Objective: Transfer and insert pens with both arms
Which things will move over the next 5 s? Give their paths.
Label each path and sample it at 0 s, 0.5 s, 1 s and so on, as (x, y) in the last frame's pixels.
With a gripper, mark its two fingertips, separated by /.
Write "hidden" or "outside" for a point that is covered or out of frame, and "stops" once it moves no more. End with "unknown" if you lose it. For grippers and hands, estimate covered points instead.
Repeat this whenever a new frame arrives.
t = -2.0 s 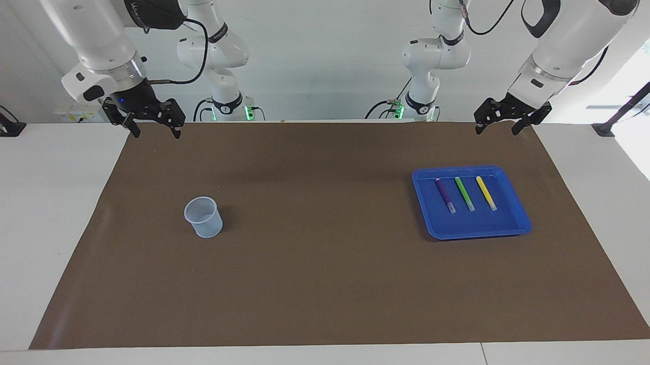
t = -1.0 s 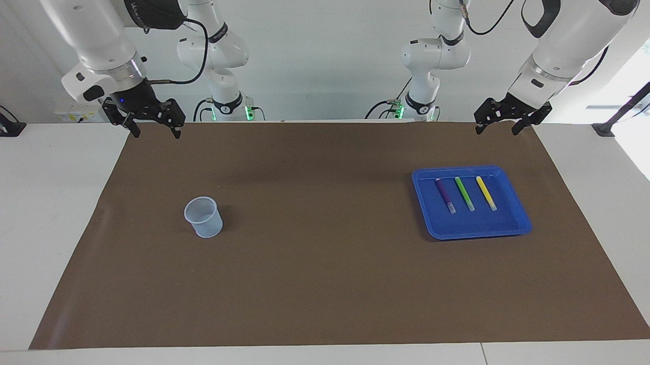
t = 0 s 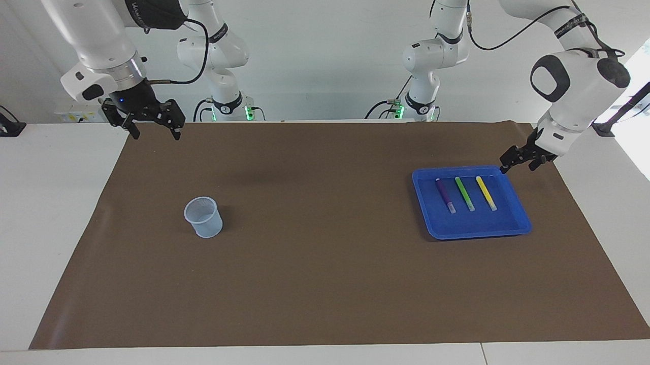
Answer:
yellow pen: (486, 193) (486, 193) (486, 193) (486, 193) (486, 193) (490, 193) (491, 193) (489, 185) (436, 165) (381, 138) (342, 134)
robot's left gripper: (505, 170)/(532, 167) (494, 195)/(520, 193) (485, 193)/(508, 193) (482, 196)/(503, 196) (482, 198)/(500, 198) (491, 200)/(496, 199) (491, 200)/(496, 199) (486, 189)/(491, 188) (440, 174)/(443, 171) (381, 146)/(383, 142) (339, 143)/(339, 138)
robot's right gripper: (138, 136)/(177, 137) (138, 136)/(177, 137) (137, 136)/(175, 137) (136, 136)/(174, 137) (136, 136)/(174, 137) (136, 136)/(174, 137) (136, 136)/(174, 137) (136, 136)/(175, 137) (142, 136)/(179, 136) (189, 136)/(221, 128) (234, 133)/(263, 125)

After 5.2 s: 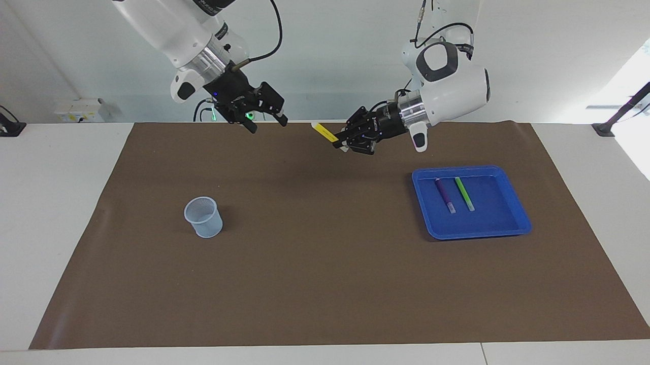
yellow pen: (329, 137) (323, 137) (318, 137) (318, 137) (317, 138) (316, 138) (306, 145) (243, 165) (197, 183) (196, 196) (197, 205)
robot's left gripper: (335, 145)/(334, 140) (329, 147)/(328, 142) (324, 146)/(323, 141) (323, 146)/(322, 141) (321, 146)/(321, 141) (322, 150)/(320, 137) (328, 155)/(322, 128) (360, 166)/(357, 143) (406, 172)/(410, 150) (453, 177)/(466, 162) (483, 179)/(508, 173)
robot's right gripper: (256, 130)/(284, 123) (275, 133)/(304, 125) (287, 131)/(315, 122) (294, 131)/(312, 126) (302, 129)/(307, 127) (302, 129)/(307, 128) (282, 142)/(288, 141) (211, 164)/(217, 163) (183, 179)/(189, 178) (185, 192)/(190, 191) (187, 199)/(193, 198)

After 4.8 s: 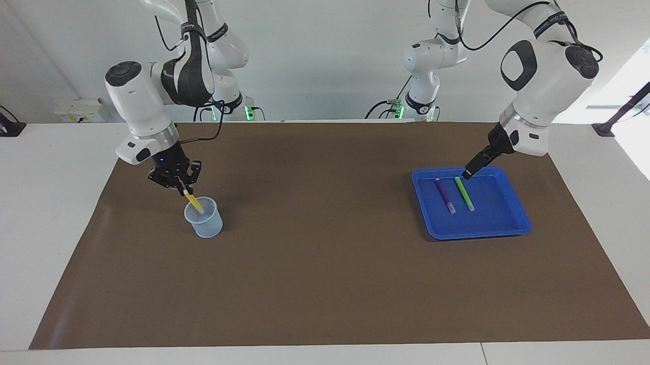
green pen: (464, 194) (464, 194) (464, 194) (464, 194) (464, 194) (465, 194) (468, 194) (463, 188) (449, 177) (404, 159) (358, 149)
robot's left gripper: (477, 176)/(499, 166) (475, 189)/(501, 185) (464, 197)/(489, 195) (461, 199)/(484, 198) (462, 200)/(479, 198) (465, 200)/(474, 199) (467, 200)/(472, 199) (477, 195)/(481, 194) (466, 183)/(469, 182) (412, 169)/(413, 166) (360, 156)/(360, 151)
robot's right gripper: (186, 197)/(192, 196) (189, 199)/(194, 198) (185, 199)/(200, 196) (168, 195)/(201, 189) (155, 176)/(191, 173) (148, 153)/(186, 152) (164, 153)/(202, 153) (161, 147)/(199, 147) (159, 144)/(197, 144) (160, 144)/(198, 144) (208, 146)/(242, 141)

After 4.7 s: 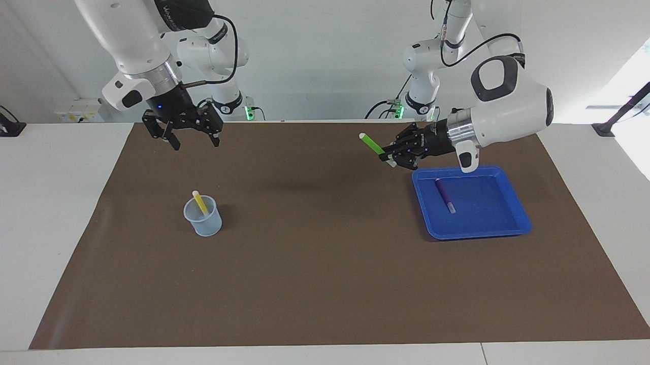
green pen: (378, 150) (340, 148) (320, 147) (314, 145) (308, 144) (309, 144) (305, 149) (283, 160) (242, 177) (213, 195) (195, 208)
robot's left gripper: (383, 158)/(384, 154) (338, 156)/(337, 151) (324, 153)/(323, 148) (314, 151)/(313, 146) (312, 151)/(311, 146) (313, 152)/(311, 147) (312, 157)/(310, 146) (315, 164)/(306, 137) (326, 172)/(315, 144) (362, 179)/(358, 154) (406, 188)/(410, 166)
robot's right gripper: (178, 147)/(214, 144) (237, 142)/(269, 137) (267, 138)/(300, 132) (279, 140)/(311, 133) (283, 138)/(315, 131) (297, 142)/(304, 140) (297, 144)/(303, 142) (272, 159)/(278, 158) (218, 184)/(224, 183) (190, 196)/(197, 195) (180, 203)/(186, 202)

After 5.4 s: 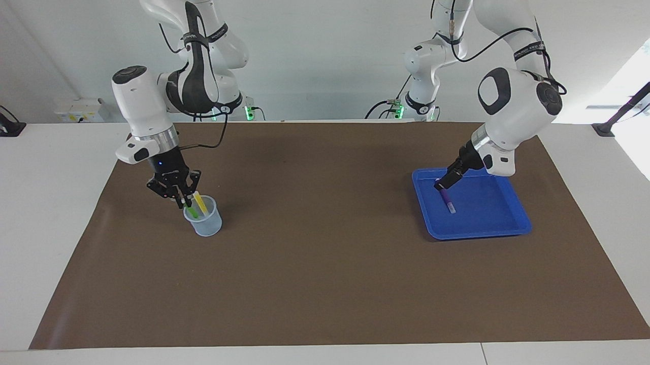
purple pen: (445, 196) (445, 196) (445, 196) (445, 196) (444, 196) (444, 197) (447, 196) (450, 184) (419, 171) (368, 161) (319, 152)
robot's left gripper: (443, 187)/(459, 174) (444, 191)/(470, 189) (437, 195)/(463, 196) (436, 200)/(460, 201) (438, 202)/(453, 204) (443, 204)/(448, 204) (450, 202)/(454, 202) (454, 192)/(459, 191) (420, 179)/(422, 176) (373, 165)/(374, 161) (323, 160)/(323, 156)
robot's right gripper: (184, 208)/(190, 207) (184, 210)/(190, 208) (182, 210)/(193, 208) (169, 210)/(199, 204) (163, 204)/(196, 199) (158, 182)/(194, 181) (173, 155)/(210, 155) (165, 140)/(202, 142) (164, 138)/(201, 140) (170, 138)/(207, 138) (208, 139)/(240, 131)

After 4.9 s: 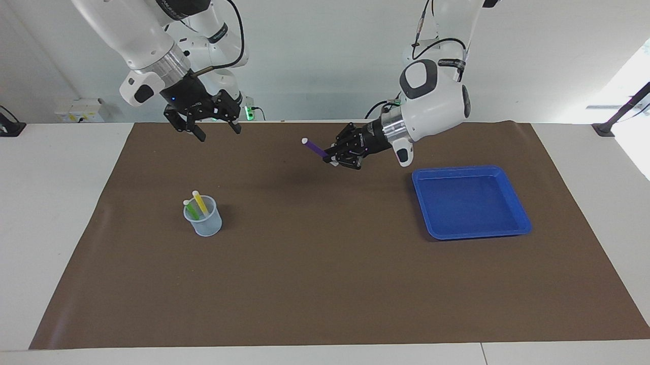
purple pen: (320, 152) (307, 151) (302, 150) (301, 151) (301, 151) (300, 151) (300, 152) (299, 153) (275, 168) (228, 193) (200, 202)
robot's left gripper: (327, 161)/(327, 156) (308, 158)/(307, 153) (307, 158)/(305, 153) (306, 159)/(304, 154) (305, 159)/(303, 154) (306, 160)/(304, 155) (304, 159)/(302, 154) (306, 164)/(300, 151) (316, 172)/(304, 146) (351, 191)/(341, 168) (373, 185)/(383, 168)
robot's right gripper: (204, 138)/(237, 131) (236, 142)/(267, 129) (262, 146)/(293, 132) (275, 157)/(305, 144) (280, 155)/(308, 143) (281, 153)/(306, 143) (291, 152)/(297, 150) (291, 152)/(297, 150) (268, 165)/(274, 163) (217, 194)/(223, 193) (189, 199)/(196, 197)

